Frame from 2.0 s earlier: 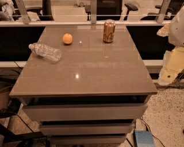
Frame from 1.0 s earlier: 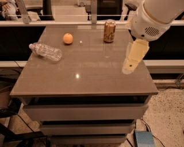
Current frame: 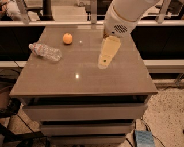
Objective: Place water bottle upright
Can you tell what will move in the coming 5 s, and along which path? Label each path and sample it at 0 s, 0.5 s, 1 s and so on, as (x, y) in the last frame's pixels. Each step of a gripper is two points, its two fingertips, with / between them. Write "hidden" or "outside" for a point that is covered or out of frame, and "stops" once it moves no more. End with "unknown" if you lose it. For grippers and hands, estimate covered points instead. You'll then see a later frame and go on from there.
robot gripper: (102, 67)/(106, 24) (77, 65)/(83, 25) (52, 61)/(59, 24) (44, 59)/(50, 25) (38, 57)/(45, 26) (34, 55)/(43, 26) (29, 56)/(40, 29) (26, 59)/(40, 33) (28, 62)/(44, 37) (33, 59)/(44, 42) (37, 56)/(42, 46)

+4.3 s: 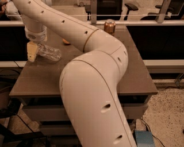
clear plastic water bottle: (46, 52) (46, 51) (46, 48) (45, 43) (45, 42) (42, 34) (41, 28) (42, 24) (45, 28) (48, 33) (50, 35)
robot gripper: (31, 61)/(45, 41) (35, 57)/(42, 45) (36, 52)/(41, 42) (34, 47)/(41, 37) (33, 44)/(41, 33) (30, 33)/(39, 23) (29, 25)/(39, 16) (31, 21)/(40, 12) (34, 24)/(45, 17) (38, 28)/(49, 21) (40, 31)/(52, 23)

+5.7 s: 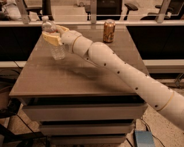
clear plastic water bottle: (53, 38) (54, 39) (55, 40) (56, 40) (57, 40) (57, 43) (57, 44) (57, 44) (57, 44) (62, 43) (66, 40)
robot gripper: (43, 34)/(55, 27) (44, 35)/(57, 27) (45, 36)/(58, 28) (46, 37)/(59, 28) (46, 37)/(59, 28) (47, 39)/(59, 31) (46, 41)/(59, 33) (47, 41)/(59, 33) (47, 41)/(59, 32) (46, 48)/(68, 33) (46, 57)/(77, 32)

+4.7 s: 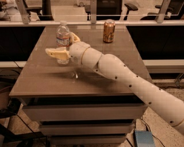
orange fruit: hidden hidden (67, 35) (71, 31) (75, 27) (80, 24) (88, 23) hidden hidden hidden (82, 24)
robot gripper: (46, 51)/(70, 33) (46, 57)/(77, 32) (47, 57)/(77, 32) (47, 57)/(77, 31) (48, 55)/(76, 29) (50, 53)/(76, 26) (55, 52)/(76, 23) (57, 50)/(73, 20) (60, 49)/(70, 17) (60, 49)/(65, 17) (61, 50)/(63, 18)

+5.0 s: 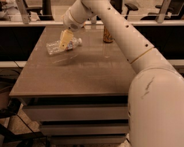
clear plastic water bottle: (63, 46) (63, 46) (63, 46) (63, 46) (63, 46) (63, 46) (63, 46) (62, 45) (59, 43) (58, 43) (55, 44)
orange fruit: (82, 24) (80, 25) (78, 25) (76, 26) (77, 26) stops
robot gripper: (61, 50)/(63, 18) (62, 51)/(60, 20) (63, 53)/(58, 24) (65, 54)/(58, 27) (66, 55)/(59, 29) (67, 54)/(60, 32) (66, 53)/(61, 38) (65, 50)/(61, 40) (63, 48)/(58, 38) (62, 47)/(57, 38) (61, 48)/(53, 39)

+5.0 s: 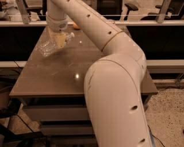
clear plastic water bottle: (55, 44) (52, 46) (50, 46) (48, 45) (41, 45) (37, 44) (34, 44) (41, 44) (47, 43) (53, 42) (55, 41)
robot gripper: (61, 48)/(53, 39) (58, 49)/(47, 42) (56, 48)/(42, 43) (54, 47)/(40, 43) (48, 47)/(34, 46) (45, 46)/(31, 46) (42, 45)/(28, 45) (48, 45)/(34, 45) (55, 44)/(40, 45) (60, 44)/(46, 44) (63, 43)/(49, 44)

